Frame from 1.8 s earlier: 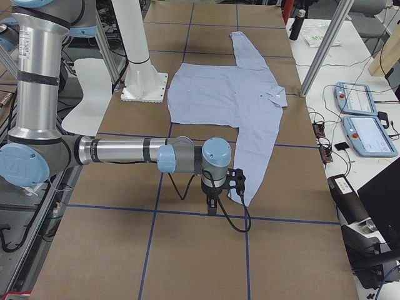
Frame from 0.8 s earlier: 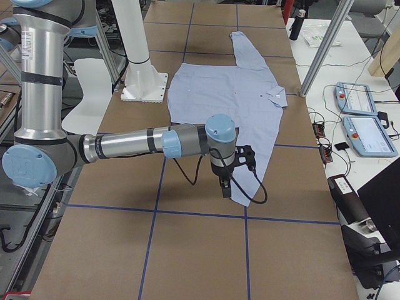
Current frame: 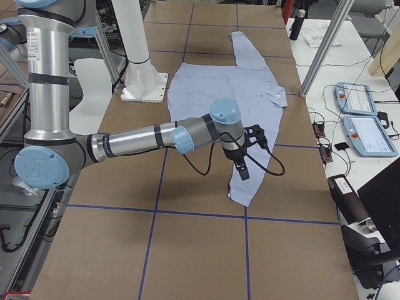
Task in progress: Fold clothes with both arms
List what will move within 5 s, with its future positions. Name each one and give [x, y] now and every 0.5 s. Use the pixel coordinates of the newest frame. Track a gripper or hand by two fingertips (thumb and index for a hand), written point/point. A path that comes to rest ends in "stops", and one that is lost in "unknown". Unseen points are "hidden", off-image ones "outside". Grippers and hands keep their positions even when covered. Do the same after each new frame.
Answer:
light blue shirt: [234, 104] [234, 104] [234, 104] [234, 104] [234, 104] [234, 104] [234, 104] [234, 103] [234, 102] [231, 97] [230, 95]
green-handled reacher stick: hidden hidden hidden hidden hidden hidden hidden hidden hidden [33, 161] [41, 159]
hand on the left: outside outside outside outside outside outside outside outside outside [17, 131]/[15, 136] [30, 126]/[28, 130]
hand on the right: outside outside outside outside outside outside outside outside outside [26, 131]/[23, 138] [37, 126]/[34, 134]
robot's right gripper: [237, 160]/[245, 179] [240, 172]/[245, 191] [236, 180]/[239, 197] [233, 185]/[234, 200] [232, 190]/[233, 202] [232, 191]/[233, 203] [233, 191]/[233, 198] [235, 189]/[235, 189] [249, 160]/[249, 160] [265, 110]/[265, 111] [269, 75]/[269, 75]

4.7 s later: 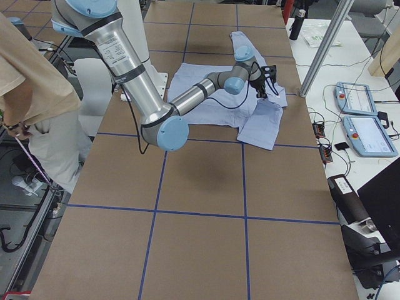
green-handled reacher stick: [33, 161] [45, 158] [58, 154] [71, 150] [74, 149] [76, 149] [78, 148] [79, 146] [80, 145] [80, 144] [82, 137]
hand on the left: [17, 131]/[15, 136] [36, 123]/[34, 128] [55, 115]/[52, 119] [74, 107]/[71, 111] [75, 109]/[72, 113] [76, 112]/[74, 116] [77, 113]/[74, 117] [77, 114]/[74, 118] [77, 112]/[75, 117] [78, 109]/[76, 114] [80, 101]/[78, 105]
hand on the right: [26, 131]/[23, 138] [41, 123]/[40, 132] [57, 116]/[56, 126] [72, 109]/[72, 120] [73, 111]/[74, 123] [74, 113]/[76, 126] [75, 115]/[77, 127] [76, 116]/[78, 126] [76, 114]/[79, 124] [77, 111]/[80, 122] outside
robot's left gripper: outside outside outside outside outside [246, 12]/[243, 18] [241, 23]/[241, 26] [235, 29]/[236, 31] [233, 33]/[233, 35] stops
robot's right gripper: [265, 97]/[265, 97] [270, 68]/[270, 69] [261, 62]/[261, 62] [256, 55]/[256, 60] [259, 52]/[259, 61] [263, 69]/[265, 79] [260, 91]/[266, 104] [258, 100]/[265, 115] stops

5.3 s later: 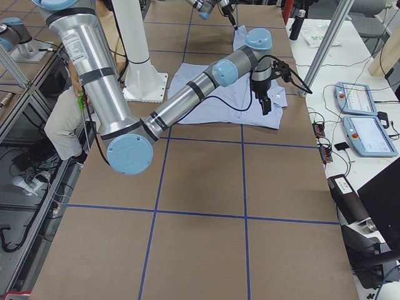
green-handled reacher stick: [84, 130] [88, 125] [86, 126] [80, 133] [77, 138] [77, 143] [78, 147] [80, 145] stops
hand on the left: [81, 93]/[79, 97] [83, 89]/[81, 94] [82, 89]/[80, 94] [80, 91]/[78, 96] [79, 96]/[76, 101] [78, 104]/[76, 109] [78, 111]/[75, 115] stops
robot's left gripper: [236, 31]/[236, 31] [250, 31]/[250, 31] [263, 45]/[263, 45] [264, 68]/[264, 68] [254, 82]/[254, 83] [251, 85]/[252, 92] [245, 76]/[244, 83] [228, 47]/[224, 52] [215, 39]/[212, 44] [198, 50]/[197, 55] [189, 57]/[188, 62]
robot's right gripper: [258, 99]/[265, 114] [258, 99]/[265, 114] [258, 99]/[265, 114] [258, 100]/[264, 115] [258, 100]/[264, 115] [258, 99]/[264, 114] [246, 84]/[249, 99] [217, 75]/[216, 88] [195, 85]/[193, 97] [189, 89]/[186, 101] [188, 89]/[185, 101]

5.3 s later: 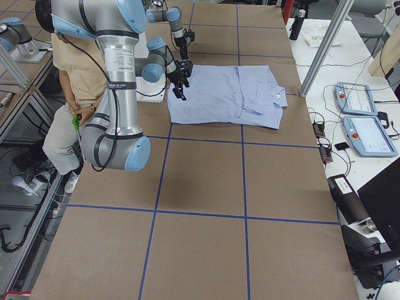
robot's right gripper: [188, 88]/[185, 100] [188, 87]/[185, 99] [187, 87]/[185, 99] [187, 87]/[185, 99] [187, 88]/[184, 100] [184, 95]/[182, 108] [180, 110]/[178, 123] [178, 114]/[175, 123] [177, 117]/[176, 123] [175, 118]/[173, 123] [173, 118]/[172, 123]

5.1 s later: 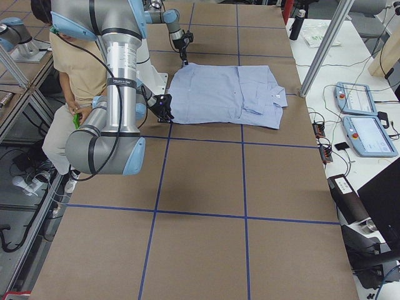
light blue shirt: [226, 96] [225, 93] [225, 90] [220, 85] [218, 82] [226, 87] [230, 89] [233, 90] [235, 91] stops
green-handled reacher stick: [81, 144] [78, 145] [76, 147] [74, 148] [74, 149] [75, 148] [76, 147] stops
robot's left gripper: [187, 65]/[187, 65] [187, 65]/[187, 65] [185, 58]/[185, 58] [177, 31]/[177, 31] [189, 30]/[189, 30] [218, 38]/[218, 38] [232, 35]/[232, 35] [246, 52]/[246, 52] [252, 58]/[252, 58] [257, 53]/[257, 55] [255, 51]/[252, 58]
robot's right gripper: [173, 119]/[172, 123] [174, 120]/[173, 121] [178, 105]/[178, 105] [177, 76]/[177, 76] [185, 69]/[185, 69] [216, 76]/[216, 77] [239, 81]/[239, 81] [251, 89]/[251, 89] [255, 97]/[255, 97] [259, 99]/[259, 100] [261, 94]/[260, 102]

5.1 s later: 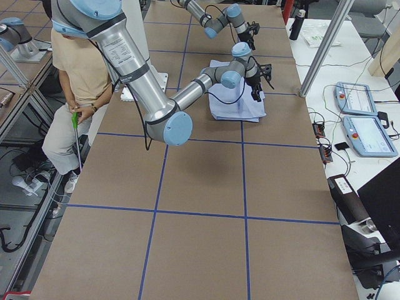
hand on the right: [74, 111]/[78, 123] [74, 111]/[78, 123] [74, 111]/[78, 124] [74, 111]/[78, 124] [75, 111]/[79, 124] [77, 111]/[80, 124] [78, 113]/[82, 125] stops
robot's left gripper: [254, 51]/[252, 58] [250, 56]/[247, 63] [243, 66]/[239, 71] [242, 70]/[241, 72] [247, 69]/[247, 70] [256, 69]/[256, 70] [259, 63]/[255, 68] [253, 66]/[249, 71] [250, 69]/[245, 74] [247, 73]/[247, 73] [250, 73]/[250, 73]

